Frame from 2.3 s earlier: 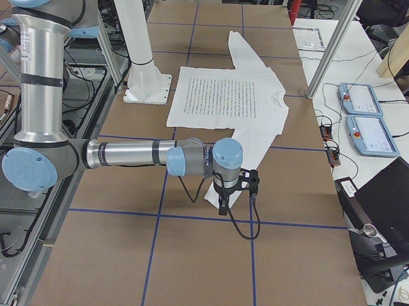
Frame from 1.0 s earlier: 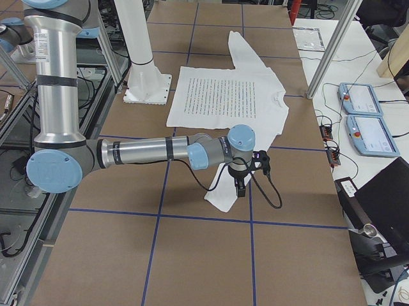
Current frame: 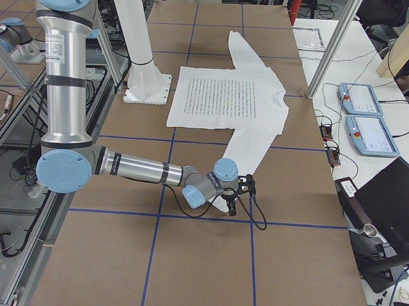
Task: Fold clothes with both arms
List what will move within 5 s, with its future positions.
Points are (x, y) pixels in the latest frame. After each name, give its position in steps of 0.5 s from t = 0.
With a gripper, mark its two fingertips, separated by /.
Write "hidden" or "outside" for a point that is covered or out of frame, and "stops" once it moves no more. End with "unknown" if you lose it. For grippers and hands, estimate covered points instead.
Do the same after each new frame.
robot's right gripper: (229, 193)/(232, 211) (225, 194)/(227, 212) (223, 196)/(225, 211) (223, 198)/(224, 211) (224, 202)/(224, 206) (223, 199)/(223, 209) (222, 198)/(223, 214) (222, 199)/(223, 214) (225, 203)/(225, 209) (229, 201)/(229, 202) (232, 178)/(233, 179)

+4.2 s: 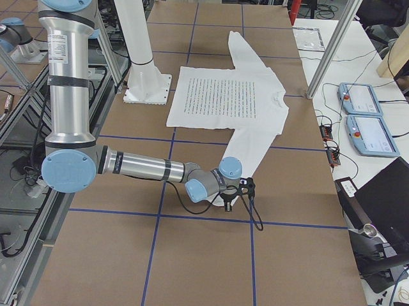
white printed long-sleeve shirt: (234, 106) (234, 105) (234, 104) (234, 102) (233, 98) (233, 94) stops
robot's left gripper: outside outside outside outside outside outside outside outside outside outside/(241, 2) (239, 9)/(239, 13)
robot's right gripper: (227, 203)/(227, 206) (230, 196)/(230, 196) (238, 157)/(238, 157) (251, 108)/(251, 109) (255, 66)/(255, 67) (247, 51)/(248, 52) (248, 62)/(248, 63) (250, 58)/(251, 59) (247, 52)/(249, 61) (250, 59)/(251, 70) (247, 75)/(248, 86)

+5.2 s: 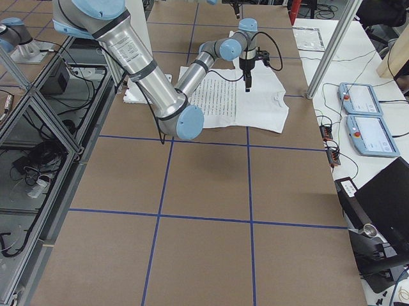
robot's left gripper: (236, 16)/(238, 20) (233, 25)/(236, 30) (232, 31)/(234, 35) (232, 32)/(234, 36) (232, 34)/(234, 36) (233, 34)/(234, 35) (234, 35)/(234, 35) (238, 35)/(238, 35) (251, 42)/(251, 42) (257, 52)/(258, 52) (261, 61)/(261, 61)
robot's right gripper: (245, 82)/(247, 92) (239, 91)/(243, 103) (239, 91)/(242, 102) (239, 91)/(242, 102) (239, 90)/(242, 102) (239, 90)/(242, 102) (239, 91)/(243, 102) (238, 99)/(242, 111) (233, 111)/(237, 124) (228, 126)/(231, 140) (224, 134)/(226, 149)

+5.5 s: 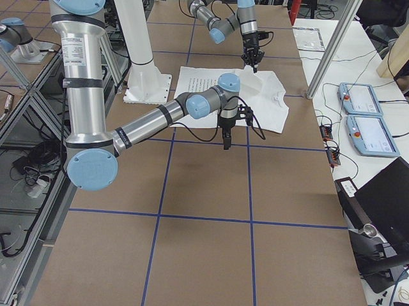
robot's left gripper: (254, 73)/(255, 73) (246, 89)/(247, 89) (238, 98)/(241, 98) (231, 94)/(241, 95) (225, 76)/(229, 78) (219, 61)/(218, 64) (215, 57)/(215, 61) (211, 56)/(211, 60) stops
robot's right gripper: (224, 134)/(226, 149) (225, 133)/(227, 148) (227, 131)/(229, 145) (229, 127)/(231, 142) (228, 118)/(227, 133) (219, 111)/(217, 126) (201, 108)/(197, 122) (184, 111)/(180, 123) (181, 111)/(178, 122) (180, 116)/(176, 128) (177, 118)/(173, 129)

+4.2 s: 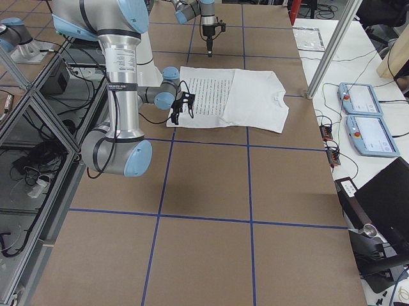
robot's left gripper: (210, 54)/(210, 58) (211, 54)/(210, 58) (211, 54)/(210, 57) (211, 54)/(210, 57) (211, 54)/(210, 57) (211, 54)/(211, 57) (211, 54)/(211, 57) (210, 54)/(210, 58) (199, 61)/(201, 65) (191, 66)/(192, 70) (188, 66)/(189, 71)
robot's right gripper: (181, 113)/(177, 124) (179, 118)/(174, 129) (176, 118)/(171, 128) (174, 119)/(170, 128) (173, 120)/(170, 128) (173, 122)/(171, 126) (171, 121)/(171, 121) (173, 117)/(173, 118) (176, 111)/(176, 112) (179, 109)/(179, 109) (179, 107)/(179, 108)

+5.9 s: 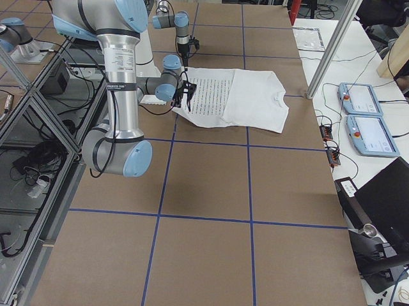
white printed long-sleeve shirt: (232, 98) (232, 98) (232, 98) (232, 98) (231, 97) (230, 95) (228, 93) (224, 91) (223, 89) (228, 90) (231, 91)
robot's left gripper: (185, 65)/(186, 71) (183, 67)/(185, 72) (183, 69)/(184, 72) (183, 69)/(184, 72) (184, 70)/(184, 71) (182, 62)/(182, 62) (176, 49)/(176, 50) (165, 42)/(165, 42) (181, 42)/(181, 42) (212, 41)/(212, 41) (230, 46)/(230, 46)
robot's right gripper: (179, 107)/(179, 107) (180, 106)/(180, 107) (181, 107)/(181, 107) (181, 107)/(181, 108) (181, 107)/(181, 108) (182, 102)/(182, 103) (174, 88)/(174, 88) (167, 74)/(167, 75) (192, 75)/(192, 76) (220, 82)/(220, 82) (238, 90)/(237, 90)

